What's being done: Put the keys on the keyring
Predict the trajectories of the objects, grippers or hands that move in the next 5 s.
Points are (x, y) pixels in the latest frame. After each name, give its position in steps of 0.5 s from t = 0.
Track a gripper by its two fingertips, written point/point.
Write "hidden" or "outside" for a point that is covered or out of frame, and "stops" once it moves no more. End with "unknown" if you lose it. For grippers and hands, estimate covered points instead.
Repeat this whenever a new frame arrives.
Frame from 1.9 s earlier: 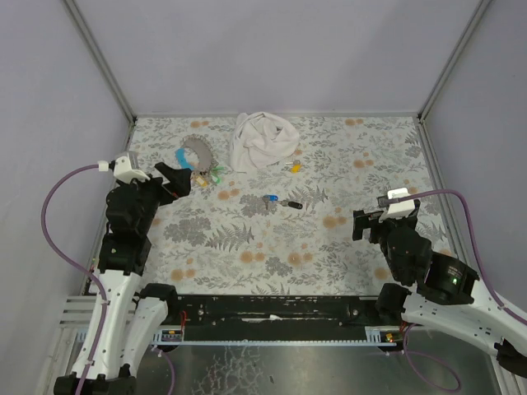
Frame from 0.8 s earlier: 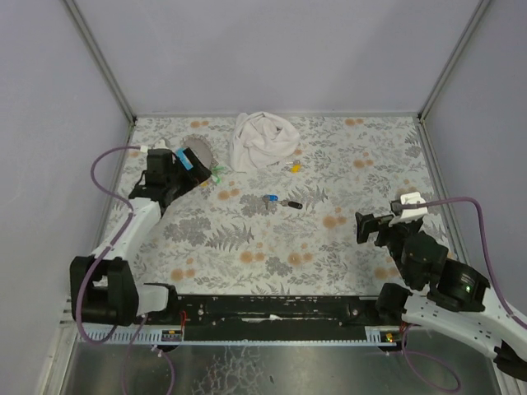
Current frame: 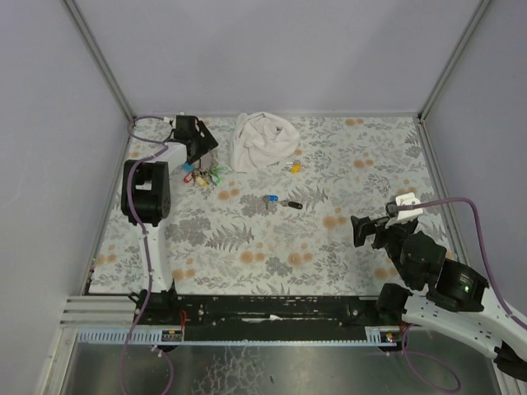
large keyring with blue handle and coloured tags: (198, 160) (198, 161) (209, 196) (241, 232) (260, 251) stops
robot's left gripper: (195, 154)/(210, 142) (195, 164)/(208, 154) (206, 200)/(217, 193) (240, 232)/(253, 229) (256, 255)/(270, 255) (241, 245)/(255, 242) (246, 240)/(257, 238) (256, 233)/(265, 232) (246, 228)/(257, 227) (242, 233)/(253, 231) (247, 235)/(258, 233)
robot's right gripper: (352, 216)/(384, 207) (350, 216)/(382, 207) (348, 219)/(379, 208) (334, 224)/(363, 210) (306, 231)/(331, 214) (281, 247)/(300, 227) (280, 245)/(285, 238) (273, 262)/(277, 255) (271, 254)/(275, 247) (273, 257)/(276, 251) (270, 257)/(273, 251)

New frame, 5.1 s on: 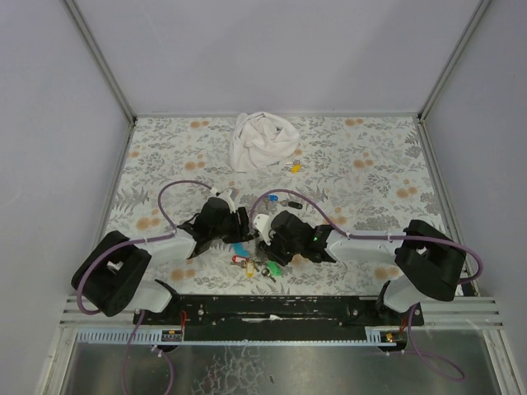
robot's right gripper: (270, 258)/(273, 252) (270, 258)/(271, 255) (272, 253)/(272, 253) (273, 247)/(273, 247) (280, 249)/(280, 249) (284, 247)/(286, 244) (283, 246)/(286, 242) (276, 256)/(279, 253) (282, 246)/(284, 243) (282, 247)/(285, 245) (283, 249)/(283, 249)

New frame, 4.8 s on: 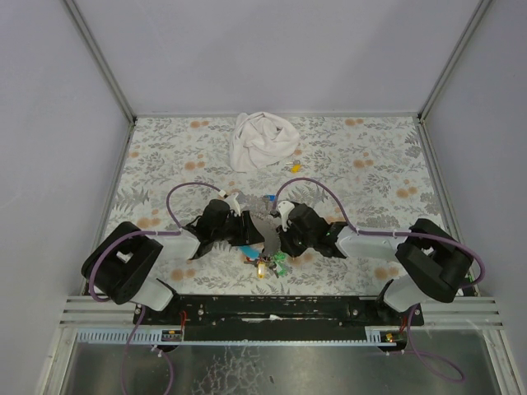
large keyring with blue handle and coloured tags: (263, 244) (264, 244) (265, 243) (265, 240) (266, 238) (266, 235) stops
robot's left gripper: (257, 238)/(263, 237) (258, 239)/(264, 238) (256, 239)/(263, 240) (253, 219)/(266, 230) (261, 222)/(269, 235) (268, 229)/(270, 237) (268, 218)/(270, 225) (270, 221)/(270, 225) (271, 224)/(271, 227) stops
robot's right gripper: (282, 249)/(283, 248) (283, 248)/(283, 248) (282, 240)/(282, 240) (282, 229)/(282, 229) (280, 222)/(280, 222) (278, 225)/(278, 225) (277, 226)/(277, 226) (277, 227)/(277, 227) (276, 228)/(276, 228) (277, 228)/(277, 228) (280, 229)/(286, 212)

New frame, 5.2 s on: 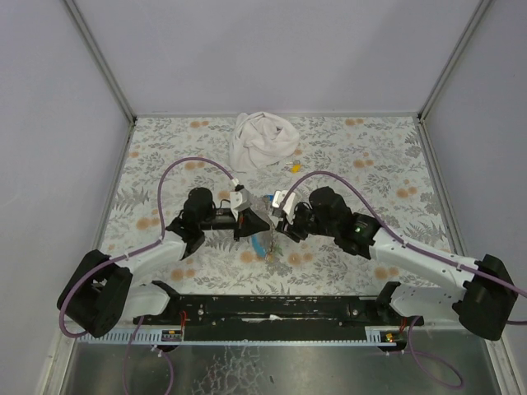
robot's right gripper: (276, 229)/(280, 216) (279, 221)/(284, 209) (278, 231)/(283, 218) (277, 245)/(281, 226) (274, 229)/(279, 216) (273, 226)/(275, 220) (273, 224)/(273, 224) stops

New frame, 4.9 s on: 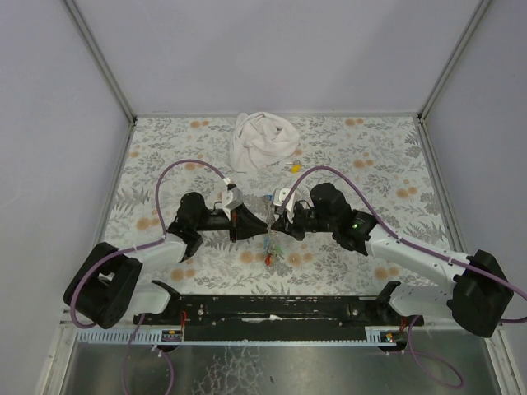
large keyring with blue handle and coloured tags: (270, 239) (269, 238) (269, 237) (267, 235) (259, 234) (252, 233) (248, 232) (246, 233) stops
key with black tag: hidden hidden hidden hidden (291, 204) (291, 204) (291, 204) (291, 204) (290, 204) (294, 217) (302, 237)
robot's left gripper: (268, 225)/(268, 228) (269, 227)/(269, 229) (269, 228)/(269, 229) (265, 219)/(265, 219) (259, 218)/(259, 218) (255, 214)/(255, 214) (249, 211)/(249, 211) (248, 211)/(248, 211) (249, 213)/(249, 213) (250, 217)/(250, 217) (253, 220)/(253, 220)
robot's right gripper: (272, 227)/(272, 227) (270, 227)/(270, 227) (270, 227)/(270, 227) (275, 227)/(281, 209) (280, 222)/(293, 201) (286, 210)/(307, 192) (292, 200)/(301, 195) (288, 200)/(293, 197) (287, 201)/(287, 201) (294, 205)/(294, 205) (307, 237)/(307, 237)

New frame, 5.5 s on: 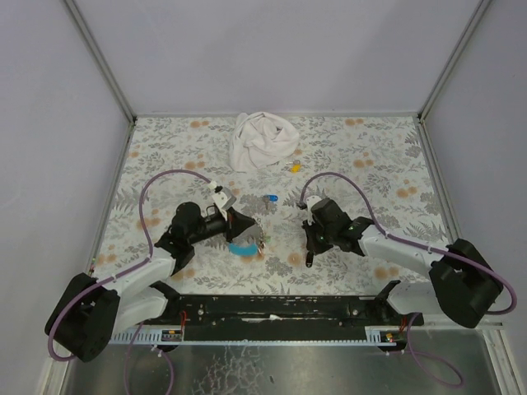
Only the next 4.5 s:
robot's right gripper: (308, 247)/(308, 247) (302, 241)/(303, 240) (301, 240)/(308, 236) (303, 245)/(312, 240) (301, 248)/(310, 243) (302, 249)/(310, 245) (298, 247)/(303, 245) (298, 247)/(301, 245) (299, 247)/(303, 239) (305, 248)/(307, 240)

